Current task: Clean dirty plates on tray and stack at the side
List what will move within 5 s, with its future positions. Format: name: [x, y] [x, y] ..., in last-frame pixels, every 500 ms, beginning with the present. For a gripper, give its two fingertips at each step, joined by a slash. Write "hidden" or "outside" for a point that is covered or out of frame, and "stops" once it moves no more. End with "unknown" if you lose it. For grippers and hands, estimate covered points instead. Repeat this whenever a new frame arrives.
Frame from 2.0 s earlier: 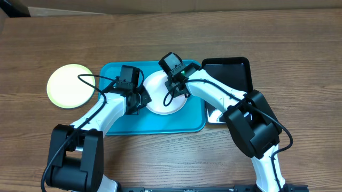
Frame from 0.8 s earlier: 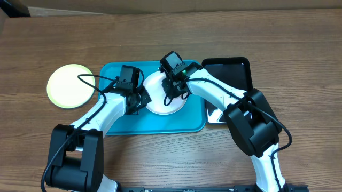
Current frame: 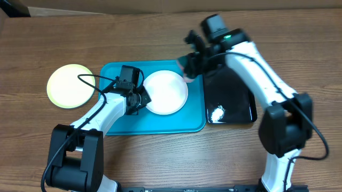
white plate: [166, 92] [166, 92] [166, 92] [166, 92] [166, 92] [166, 92] [166, 92] [166, 92] [166, 92] [164, 92] [156, 86]
green and pink sponge: [186, 69] [226, 82] [228, 87] [228, 90] [228, 90] [227, 89] [227, 88] [227, 84] [227, 88] stops
robot's left gripper: [141, 102]/[141, 102] [141, 102]/[141, 102] [141, 102]/[141, 102] [141, 102]/[141, 102] [141, 102]/[141, 102] [141, 102]/[141, 102] [141, 102]/[141, 102] [141, 102]/[141, 102] [141, 102]/[142, 101] [142, 102]/[142, 102] [131, 91]/[131, 91]
robot's right gripper: [189, 72]/[189, 72] [225, 84]/[225, 84] [220, 90]/[233, 89] [218, 90]/[234, 89] [225, 91]/[226, 91] [223, 90]/[228, 89] [225, 88]/[225, 88] [226, 83]/[228, 83] [221, 87]/[231, 86] [230, 64]/[248, 65] [276, 63]/[300, 74]

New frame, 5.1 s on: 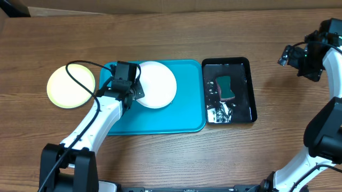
white plate: [154, 85] [160, 71] [186, 59] [217, 71] [234, 75] [236, 72] [235, 71] [213, 75] [160, 77] [96, 76] [60, 89]
robot's left gripper: [130, 88]/[130, 88] [135, 75]/[135, 75] [161, 58]/[161, 58] [194, 66]/[194, 66] [211, 69]/[211, 69] [224, 70]/[224, 70] [222, 69]/[222, 69] [195, 71]/[195, 71] [147, 72]/[148, 72] [75, 92]/[75, 92] [43, 109]/[43, 109]

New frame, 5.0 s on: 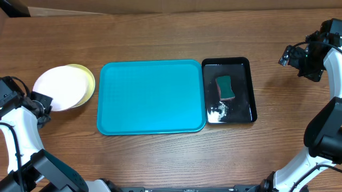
white plate: [60, 89] [62, 84] [71, 86] stops
robot's left gripper: [43, 109]/[43, 109] [45, 102]/[45, 102] [43, 108]/[55, 87] [85, 87]/[98, 75] [124, 88]/[144, 80] [134, 89]/[154, 82] stops
robot's right gripper: [279, 63]/[302, 74] [279, 63]/[302, 74] [279, 63]/[302, 74] [279, 63]/[302, 74] [279, 63]/[302, 74] [279, 63]/[302, 74] [279, 63]/[302, 74] [279, 63]/[302, 74] [279, 63]/[302, 74] [282, 59]/[306, 70] [267, 40]/[299, 44]

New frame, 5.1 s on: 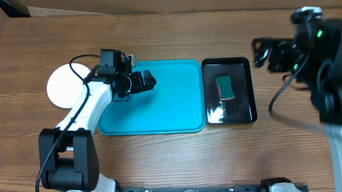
robot's left gripper: [133, 89]/[154, 82] [133, 89]/[154, 82] [133, 88]/[154, 82] [133, 88]/[154, 82] [133, 88]/[154, 82] [133, 88]/[154, 82] [133, 88]/[154, 82] [133, 88]/[154, 82] [130, 80]/[152, 75] [104, 80]/[136, 84] [85, 103]/[120, 108]
robot's right gripper: [255, 44]/[288, 44] [288, 55]/[333, 46] [283, 99]/[326, 89] [262, 108]/[297, 99] [246, 110]/[273, 106] stops

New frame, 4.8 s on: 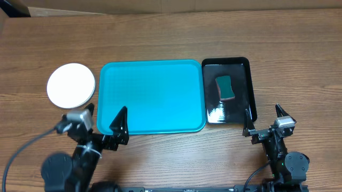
robot's left gripper: [95, 104]/[126, 105] [81, 105]/[118, 112] [90, 104]/[120, 106] [94, 115]/[121, 111] stops

